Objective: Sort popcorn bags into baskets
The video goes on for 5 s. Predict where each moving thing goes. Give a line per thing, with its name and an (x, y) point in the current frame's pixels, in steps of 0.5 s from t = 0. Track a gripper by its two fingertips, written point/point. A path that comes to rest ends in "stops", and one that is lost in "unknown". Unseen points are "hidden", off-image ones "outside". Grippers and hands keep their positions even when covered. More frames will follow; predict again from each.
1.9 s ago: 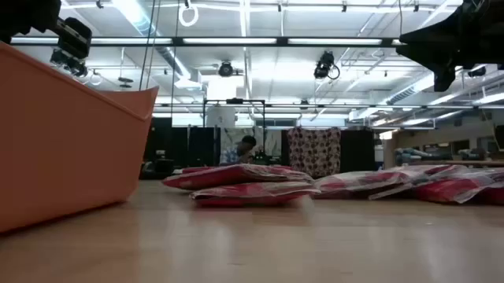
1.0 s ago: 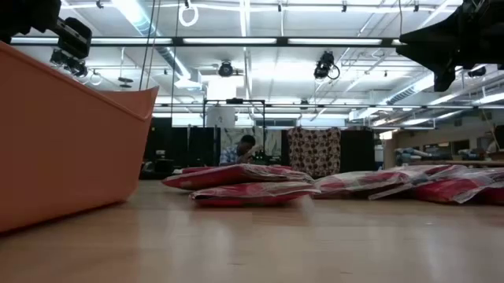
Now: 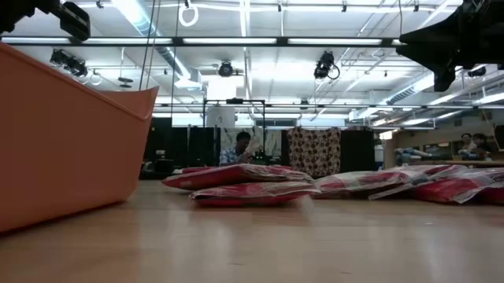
red popcorn bag: (224, 175) (224, 175) (224, 175) (224, 175) (224, 175) (224, 175) (224, 175) (224, 175) (223, 175) (223, 164) (225, 110)
robot's left gripper: outside outside outside (200, 58)/(199, 56) (230, 109)/(226, 100) (233, 138)/(228, 137) (251, 145)/(246, 146) (251, 156)/(245, 165) (250, 160)/(240, 170) (247, 180)/(241, 187) (246, 171)/(246, 172)
robot's right gripper: (398, 40)/(396, 50) (398, 40)/(396, 50) (398, 39)/(395, 48) (400, 30)/(397, 42) (405, 25)/(399, 38) (401, 37)/(396, 48) (395, 36)/(390, 47) (391, 44)/(387, 55) (391, 40)/(387, 52) stops

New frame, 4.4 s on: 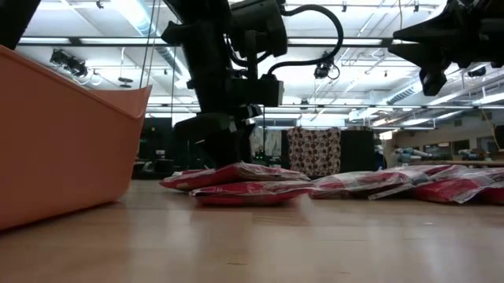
red popcorn bag: (222, 175) (225, 121) (227, 66) (230, 12) (98, 4) (43, 67) hidden hidden hidden hidden hidden
red popcorn bag: (234, 176) (231, 177) (228, 179) stops
robot's left gripper: (247, 179)/(239, 188) (245, 179)/(245, 180) (253, 99)/(252, 99) outside outside outside outside (1, 14)/outside (206, 50)/(192, 51) (227, 134)/(219, 135) (234, 144)/(212, 152)
robot's right gripper: (391, 38)/(387, 50) (391, 39)/(387, 51) (391, 39)/(386, 50) (390, 41)/(386, 52) (388, 42)/(385, 51) (388, 36)/(385, 46) (388, 35)/(385, 45) (388, 35)/(385, 45) (387, 42)/(383, 53) (378, 45)/(374, 55) (369, 39)/(365, 49)

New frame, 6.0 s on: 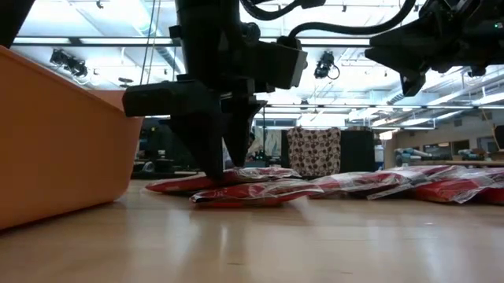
red popcorn bag: (222, 180) (216, 180) (220, 153) (221, 63) (134, 26) (20, 39) hidden hidden hidden hidden hidden
red popcorn bag: (254, 194) (261, 194) (265, 194) stops
robot's left gripper: (240, 166)/(219, 183) (235, 185)/(228, 192) (237, 151)/(236, 151) outside outside outside outside (223, 81)/(216, 81) (248, 139)/(234, 147) (267, 147)/(252, 155) (277, 154)/(276, 163)

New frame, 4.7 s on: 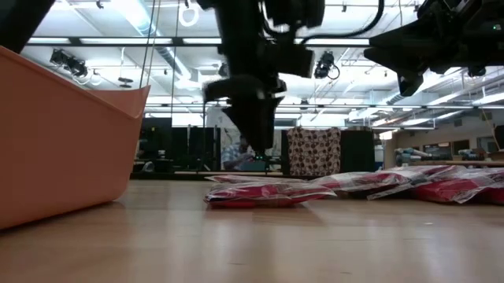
red popcorn bag: (258, 184) (258, 184) (258, 184) (258, 183) (258, 177) (262, 156) (250, 92) (203, 19) (161, 7) (122, 12) (83, 16)
robot's left gripper: (271, 148)/(264, 155) (281, 166)/(281, 176) (285, 166)/(286, 178) (278, 180)/(278, 191) (276, 188)/(276, 189) (285, 139)/(285, 139) (260, 57)/(260, 57) outside outside outside outside

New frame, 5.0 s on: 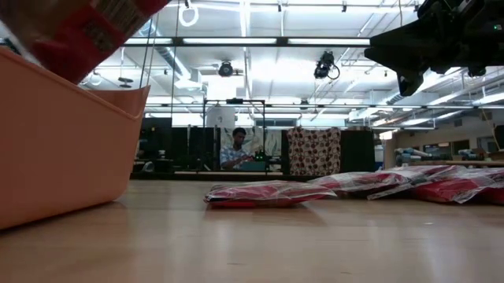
red popcorn bag: (83, 16) (79, 38) hidden hidden hidden hidden hidden hidden hidden hidden hidden
red popcorn bag: (266, 194) (266, 194) (266, 194) (266, 194) (266, 194) (266, 194) (266, 194) (266, 194) (264, 194) (246, 163) (203, 102)
robot's left gripper: outside outside outside (94, 1)/outside (175, 86)/(158, 82) (267, 128)/(264, 133) (307, 163)/(312, 182) (303, 189)/(302, 224) (292, 202)/(289, 216) (271, 168)/(271, 168) (246, 16)/(246, 16)

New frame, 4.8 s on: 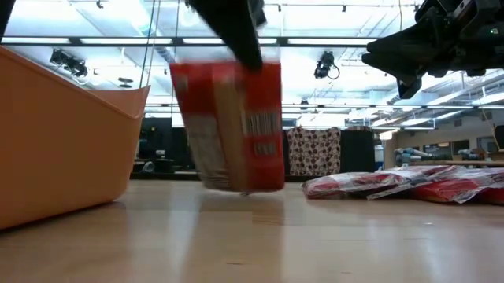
red popcorn bag: (231, 122) (162, 73) (94, 24) (47, 28) hidden hidden hidden hidden hidden hidden hidden
robot's left gripper: (256, 71)/(256, 70) outside outside outside (44, 5)/outside (161, 1)/outside (243, 104)/(242, 101) (303, 147)/(308, 163) (350, 145)/(364, 162) (352, 175)/(362, 202) (345, 190)/(349, 201)

